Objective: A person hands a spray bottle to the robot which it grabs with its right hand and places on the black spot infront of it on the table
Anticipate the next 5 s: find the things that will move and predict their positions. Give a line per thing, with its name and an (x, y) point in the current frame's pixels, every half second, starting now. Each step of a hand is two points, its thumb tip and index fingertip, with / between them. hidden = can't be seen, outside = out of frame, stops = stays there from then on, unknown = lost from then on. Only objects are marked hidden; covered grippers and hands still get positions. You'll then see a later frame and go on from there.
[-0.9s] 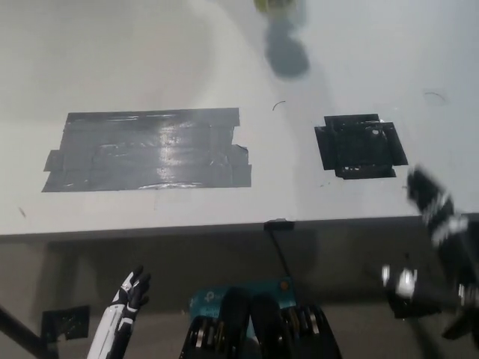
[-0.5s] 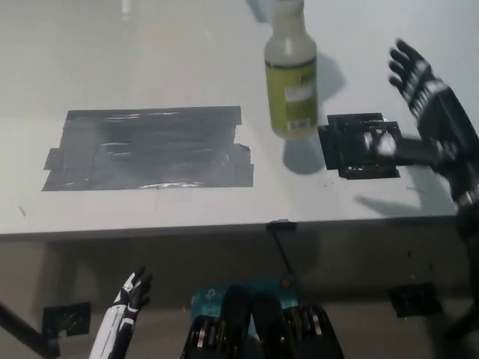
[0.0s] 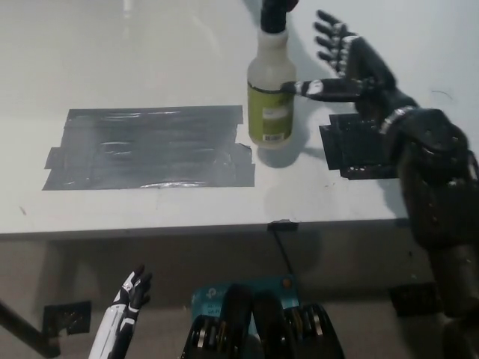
spray bottle with green label: (272, 76) (254, 73) (252, 71) (251, 72) (246, 74) (249, 76) (289, 46) (364, 70) (373, 84) (366, 92) (369, 95)
left robot hand: (150, 274)/(143, 266) (150, 268)/(142, 260) (150, 264)/(142, 255) (149, 260)/(142, 252) (147, 258)/(140, 249) (146, 254)/(138, 245) (144, 253)/(137, 244) (140, 253)/(132, 245) stops
right robot hand: (281, 87)/(317, 12) (247, 96)/(275, 25) (236, 108)/(260, 43) (223, 104)/(261, 44) (216, 108)/(259, 49) (220, 100)/(247, 66) (257, 55)/(293, 29) (333, 78)/(368, 58) (339, 93)/(374, 80) (339, 119)/(378, 76) (350, 127)/(389, 70)
human hand: (274, 1)/(290, 8) (252, 1)/(268, 7) (249, 0)/(265, 4) (248, 0)/(264, 7) (241, 2)/(260, 14) (246, 2)/(268, 16) outside outside outside outside outside

